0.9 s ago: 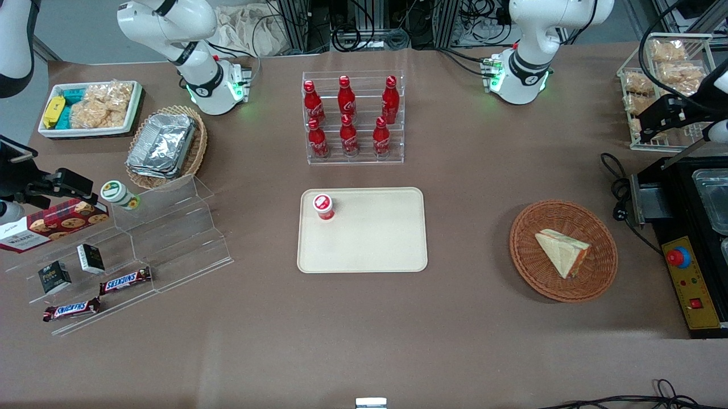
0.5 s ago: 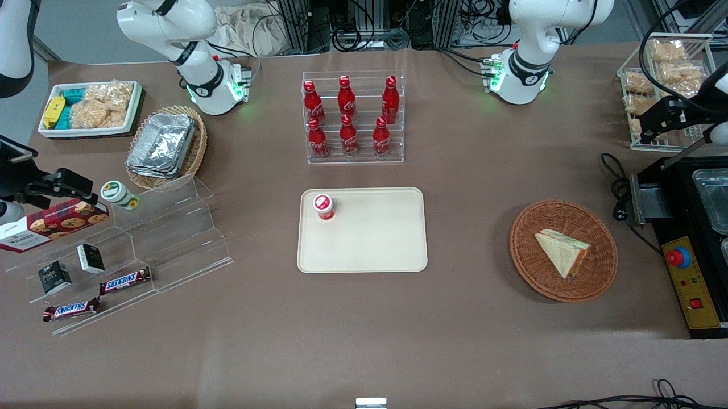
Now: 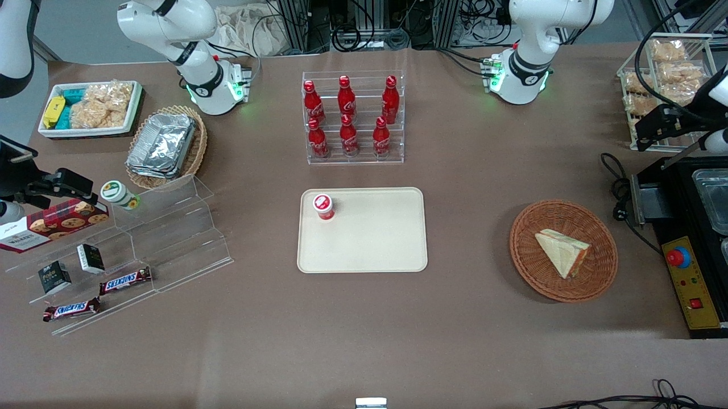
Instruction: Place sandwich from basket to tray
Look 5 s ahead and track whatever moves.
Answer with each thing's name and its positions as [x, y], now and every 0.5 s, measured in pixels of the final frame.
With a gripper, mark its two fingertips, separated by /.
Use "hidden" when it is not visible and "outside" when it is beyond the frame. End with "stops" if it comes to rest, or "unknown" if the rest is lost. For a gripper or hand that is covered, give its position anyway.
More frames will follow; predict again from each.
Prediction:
triangular sandwich: [562, 250] [562, 250] [562, 250] [562, 250] [562, 250] [562, 250] [563, 250] [565, 252] [574, 234] [527, 197] hidden
gripper: [640, 152]/[696, 150] [632, 167]/[685, 164] [624, 223]/[667, 216] [603, 257]/[635, 245] [581, 263]/[609, 252] [573, 264]/[599, 252] [568, 261]/[587, 253] [572, 267]/[586, 263] [584, 246]/[600, 242] [535, 207]/[554, 203] [441, 182]/[458, 181]

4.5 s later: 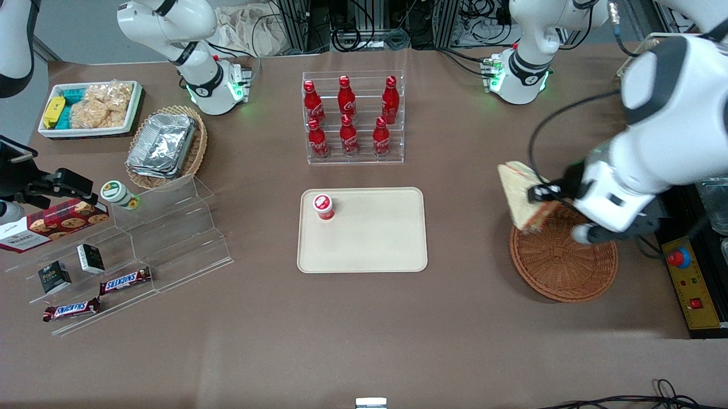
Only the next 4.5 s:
triangular sandwich: [526, 195] hidden hidden hidden hidden hidden hidden [397, 239] stops
gripper: [531, 205]/[551, 201] [438, 183]/[455, 182] [387, 213]/[400, 212] [387, 240]/[399, 239] [393, 249]/[404, 246] [385, 251]/[412, 244] [409, 245]/[445, 236] [473, 247]/[514, 241] [536, 230]/[580, 224] [610, 214]/[659, 211]

